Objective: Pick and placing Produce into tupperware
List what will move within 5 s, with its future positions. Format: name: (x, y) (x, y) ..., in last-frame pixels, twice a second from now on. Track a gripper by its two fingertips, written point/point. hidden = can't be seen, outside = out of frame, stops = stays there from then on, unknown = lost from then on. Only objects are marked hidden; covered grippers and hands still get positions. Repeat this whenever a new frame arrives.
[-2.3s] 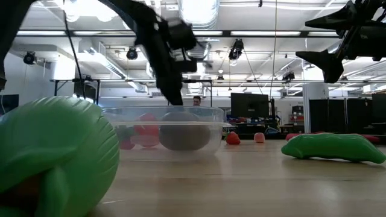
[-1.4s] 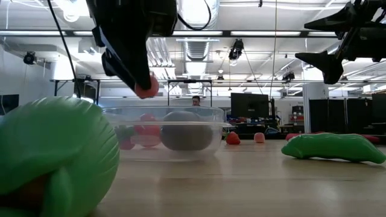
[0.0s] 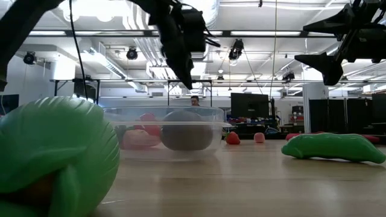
robot's left gripper: (190, 81)/(187, 79) (152, 56)/(163, 46) (105, 19)/outside outside outside outside outside outside outside outside/(127, 1) outside/(117, 68)

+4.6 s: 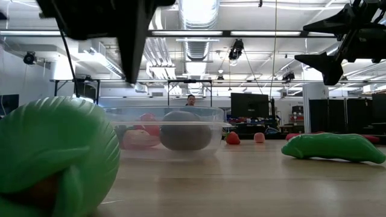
pink toy radish with green leaves: (136, 139) (136, 139) (136, 139) (136, 139) (136, 139) (136, 139) (136, 139) (136, 139) (130, 139) (119, 140) (118, 140)
green toy corn in husk: (53, 162) (53, 162) (53, 162) (53, 162) (102, 121) (152, 81) (176, 66) (162, 92) (156, 118) (159, 132) (160, 132)
dark toy avocado: (187, 131) (187, 131) (187, 131) (187, 131) (187, 131) (187, 131) (187, 131) (187, 131) (189, 131) (195, 131) (195, 131)
robot's left gripper: outside/(112, 26) outside/(117, 69) outside/(125, 95) outside/(113, 102) outside/(105, 99) (173, 44)/(208, 20) (169, 68)/(192, 55) (156, 77)/(169, 66) (151, 87)/(167, 73) (216, 31)/(219, 16) outside

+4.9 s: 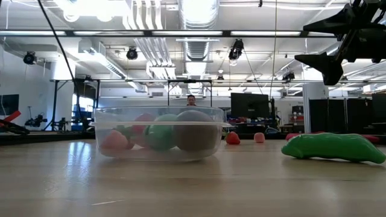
robot's left gripper: outside outside outside outside (98, 27)/(82, 0) (98, 63)/(86, 43) (101, 71)/(92, 56) (103, 76)/(93, 61) (103, 80)/(94, 66) (104, 62)/(95, 42) (100, 45)/(90, 26)
robot's right gripper: (301, 31)/(294, 58) (303, 21)/(294, 53) outside/(297, 14) outside/(257, 9) outside outside outside outside/(290, 15) outside outside/(251, 1) outside/(248, 4)

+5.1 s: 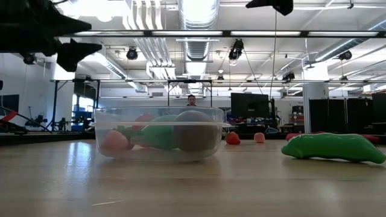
robot's left gripper: (100, 43)/(90, 25) (94, 44)/(82, 28) (90, 49)/(70, 31) (94, 55)/(75, 37) (95, 54)/(76, 37) (97, 59)/(83, 39) (99, 62)/(87, 42) (101, 57)/(89, 40) (100, 60)/(88, 43) (99, 62)/(87, 45) (100, 68)/(88, 51)
robot's right gripper: outside/(246, 7) outside/(245, 14) (249, 9)/(260, 27) (298, 29)/(311, 45) (322, 59)/(324, 69) (326, 70)/(330, 78) (325, 60)/(334, 74) (320, 71)/(333, 84) (338, 125)/(345, 126) (328, 153)/(335, 149) (316, 150)/(326, 145)

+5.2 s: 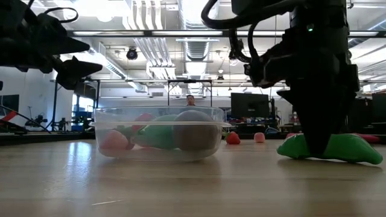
green toy pea pod: (329, 148) (329, 147) (311, 137) (222, 88) (196, 81) (163, 131) (162, 133) stops
robot's right gripper: (317, 152)/(327, 147) (317, 152)/(324, 148) (311, 145)/(318, 143) (220, 81)/(231, 89) (190, 79)/(201, 88) (187, 79)/(198, 89) (181, 70)/(191, 80) (263, 74)/(267, 77) (302, 105)/(307, 108) (309, 119)/(306, 118) (308, 125)/(304, 124)

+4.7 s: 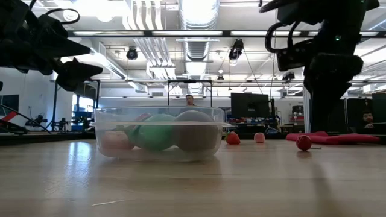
red toy cherry: (304, 143) (304, 143) (305, 143) (284, 116) (262, 89) (210, 71) (176, 85) hidden hidden hidden hidden
robot's right gripper: (315, 124)/(313, 123) (309, 131)/(304, 129) (311, 147)/(304, 142) (309, 150)/(302, 146) (276, 113)/(273, 113) (201, 72)/(202, 80) (178, 89)/(184, 98) (224, 80)/(237, 82) (257, 115)/(267, 113) (252, 131)/(264, 130) (250, 135)/(261, 134)

